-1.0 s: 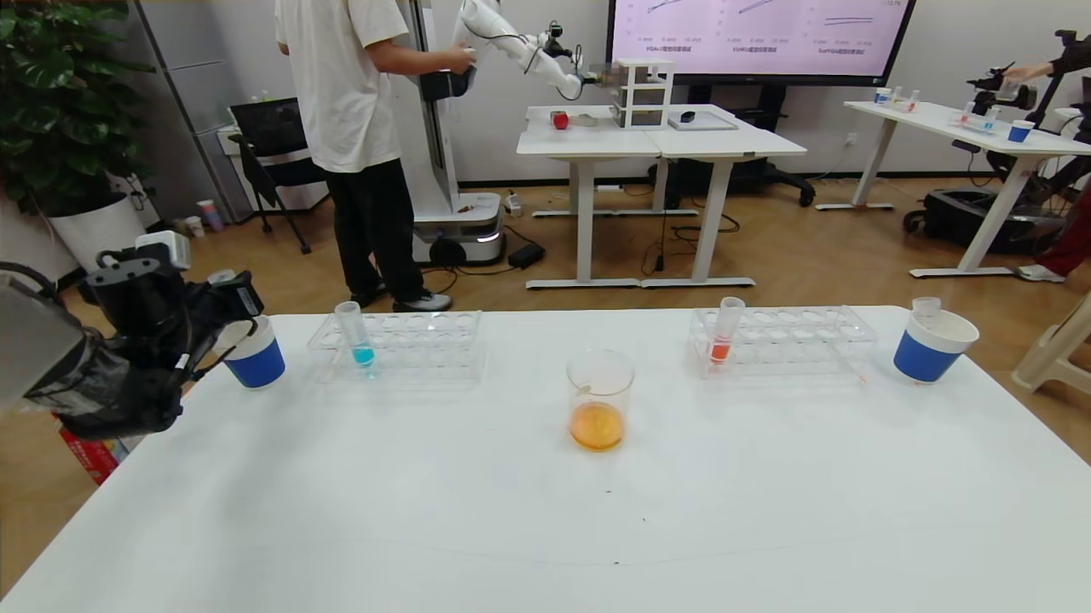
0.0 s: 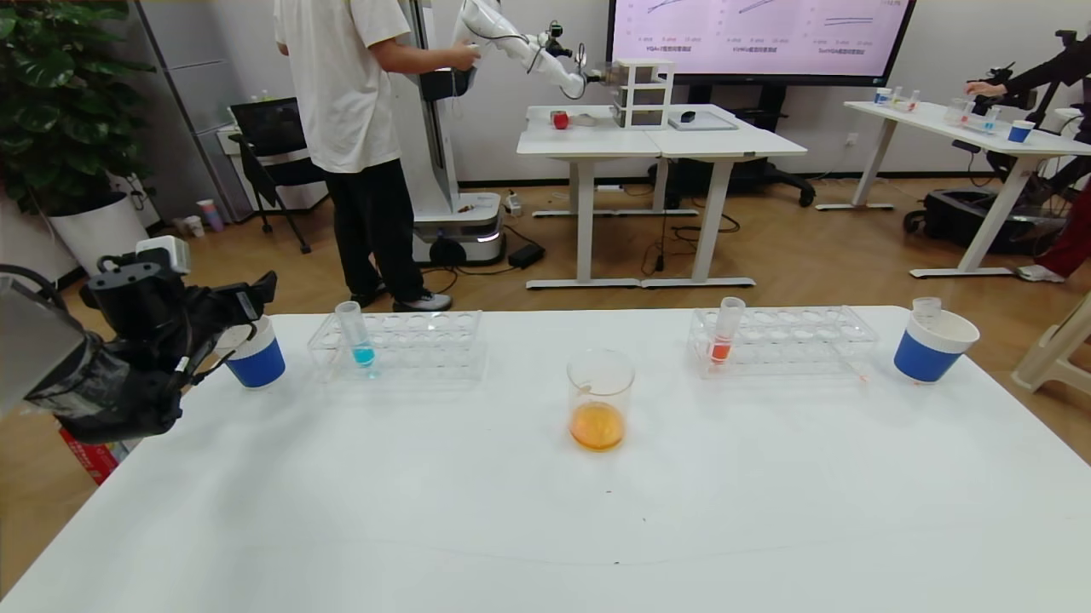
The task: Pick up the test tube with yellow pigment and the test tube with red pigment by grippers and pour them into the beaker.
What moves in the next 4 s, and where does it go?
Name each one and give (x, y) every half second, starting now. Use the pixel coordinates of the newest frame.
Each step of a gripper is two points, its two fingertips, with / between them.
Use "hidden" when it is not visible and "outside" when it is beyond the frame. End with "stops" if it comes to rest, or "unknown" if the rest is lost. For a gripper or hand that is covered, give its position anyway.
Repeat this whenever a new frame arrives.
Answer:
robot's left gripper: (206, 291)/(275, 276) (296, 227)/(366, 218) (323, 157)/(404, 154) (186, 98)/(306, 106) outside/(122, 221) outside outside outside outside

